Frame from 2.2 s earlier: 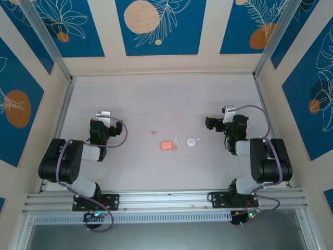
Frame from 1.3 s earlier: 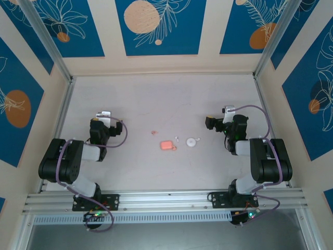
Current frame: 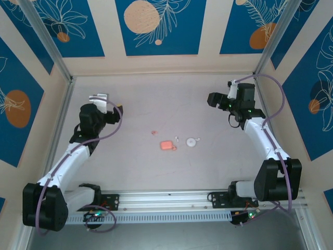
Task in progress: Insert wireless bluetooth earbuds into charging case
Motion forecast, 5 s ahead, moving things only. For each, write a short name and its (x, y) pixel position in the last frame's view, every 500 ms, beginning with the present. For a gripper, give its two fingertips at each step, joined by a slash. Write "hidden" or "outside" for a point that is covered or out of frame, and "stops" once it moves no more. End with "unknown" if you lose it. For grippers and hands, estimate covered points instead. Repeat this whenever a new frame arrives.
white round charging case: (191, 142) (191, 142) (191, 142) (191, 142) (191, 142) (191, 142) (191, 142) hidden hidden hidden (166, 131)
robot's left gripper: (103, 104)/(119, 105) (126, 126)/(140, 129) (126, 131)/(140, 133) (126, 132)/(140, 133) (126, 132)/(140, 134) (127, 131)/(141, 133) (130, 130)/(143, 133) (140, 132)/(150, 138) (154, 131)/(161, 141) (159, 130)/(166, 139) (162, 128)/(167, 136)
robot's right gripper: (214, 96)/(229, 100) (203, 123)/(215, 126) (196, 136)/(208, 138) (190, 140)/(201, 141) (188, 140)/(199, 142) (189, 141)/(199, 141) (191, 140)/(199, 141) (185, 132)/(192, 134) (173, 125)/(179, 126) (168, 127)/(173, 127) (166, 127)/(172, 127)

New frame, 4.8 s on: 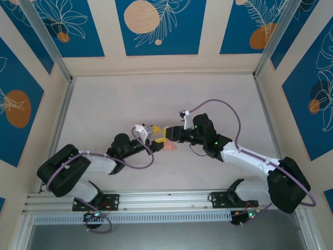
white round charging case: (166, 131) (166, 130) (166, 131) (167, 137) (168, 143) (168, 144) (168, 146) (166, 148) (164, 151) (163, 150) (166, 148)
robot's left gripper: (161, 129)/(167, 137) (163, 130)/(166, 135) (165, 133)/(166, 135) (165, 138)/(166, 140) (164, 143)/(165, 145) (165, 145)/(165, 147) (164, 143)/(165, 151) (160, 141)/(162, 153) (160, 146)/(161, 154) (161, 149)/(161, 152) (163, 147)/(163, 150)
robot's right gripper: (166, 127)/(172, 127) (166, 127)/(171, 126) (166, 127)/(175, 126) (180, 129)/(188, 122) (177, 143)/(179, 132) (169, 145)/(169, 138) (169, 145)/(169, 142) (170, 147)/(170, 144) (166, 149)/(166, 146) (167, 150)/(167, 143) (171, 149)/(170, 141)

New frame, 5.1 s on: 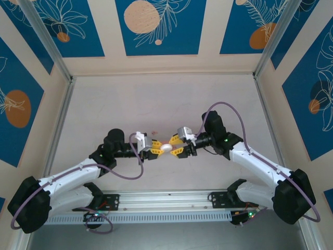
white round charging case: (166, 148) (165, 149) (162, 151) (162, 152) (162, 151) (162, 147) (160, 146) (159, 145) (157, 144) stops
robot's left gripper: (163, 147)/(163, 150) (163, 145)/(164, 153) (160, 147)/(162, 156) (160, 149)/(161, 156) (161, 151)/(161, 154) (161, 148)/(161, 152) (161, 148)/(161, 151) (157, 147)/(158, 149) (155, 146)/(157, 149) stops
robot's right gripper: (170, 149)/(170, 141) (169, 147)/(168, 145) (168, 149)/(168, 147) (167, 150)/(167, 148) (166, 151)/(166, 144) (168, 142)/(168, 135) (171, 137)/(172, 129) (178, 122)/(183, 120) (178, 130)/(183, 129) (177, 134)/(183, 133) (176, 136)/(181, 134)

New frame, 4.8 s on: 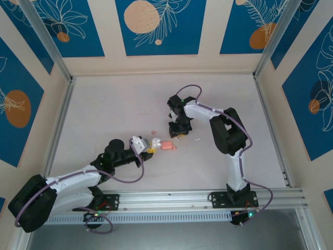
white round charging case: (156, 143) (155, 143) (155, 143) (155, 145) (160, 145) (164, 142) (167, 139) stops
robot's left gripper: (154, 146)/(156, 148) (153, 146)/(155, 148) (153, 146)/(155, 148) (154, 148)/(155, 151) (158, 147)/(159, 150) (163, 145)/(164, 147) (166, 142)/(167, 144) (168, 141)/(169, 143) stops
robot's right gripper: (177, 136)/(182, 134) (177, 136)/(182, 135) (179, 136)/(182, 135) (180, 136)/(182, 135) (180, 133)/(182, 133) (178, 128)/(180, 127) (176, 129)/(177, 128) (174, 129)/(176, 128) (172, 132)/(174, 130) (172, 133)/(173, 132) (170, 134)/(172, 132)

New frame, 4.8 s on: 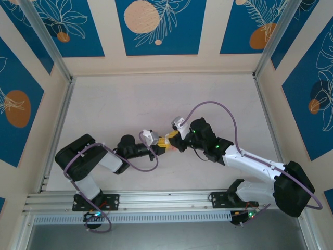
white round charging case: (169, 139) (168, 138) (168, 138) (167, 140) (165, 142) (164, 142) (164, 142) (163, 143) stops
robot's left gripper: (169, 142)/(170, 144) (169, 142)/(170, 144) (169, 142)/(170, 144) (166, 143)/(167, 146) (164, 145)/(165, 147) (163, 145)/(164, 147) (163, 145)/(164, 147) (161, 145)/(163, 147) stops
robot's right gripper: (171, 134)/(173, 132) (169, 135)/(172, 132) (168, 136)/(172, 132) (178, 126)/(182, 124) (193, 133)/(198, 134) (199, 141)/(205, 142) (197, 137)/(204, 139) (194, 133)/(201, 135) (199, 133)/(205, 133) (195, 135)/(201, 135) (195, 136)/(200, 136)

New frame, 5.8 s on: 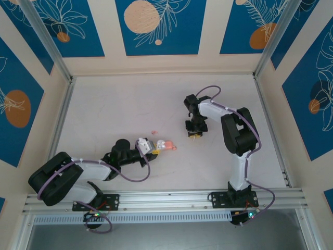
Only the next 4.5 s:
white round charging case: (161, 145) (163, 144) (164, 142) (165, 139) (166, 137) stops
white earbud: (163, 146) (165, 145) (166, 143) (167, 141) (167, 138) (166, 138) stops
white earbud: (194, 138) hidden hidden hidden hidden hidden hidden hidden hidden (164, 137)
robot's left gripper: (159, 147)/(160, 150) (160, 148)/(162, 151) (163, 145)/(165, 147) (165, 142)/(166, 144) (165, 139)/(167, 142) stops
robot's right gripper: (196, 135)/(199, 135) (193, 133)/(195, 133) (184, 129)/(186, 128) (175, 129)/(178, 128) (173, 130)/(175, 129) (171, 131)/(173, 130) (170, 131)/(172, 130) (168, 132)/(172, 130) (166, 133)/(173, 129) (175, 128)/(181, 127)

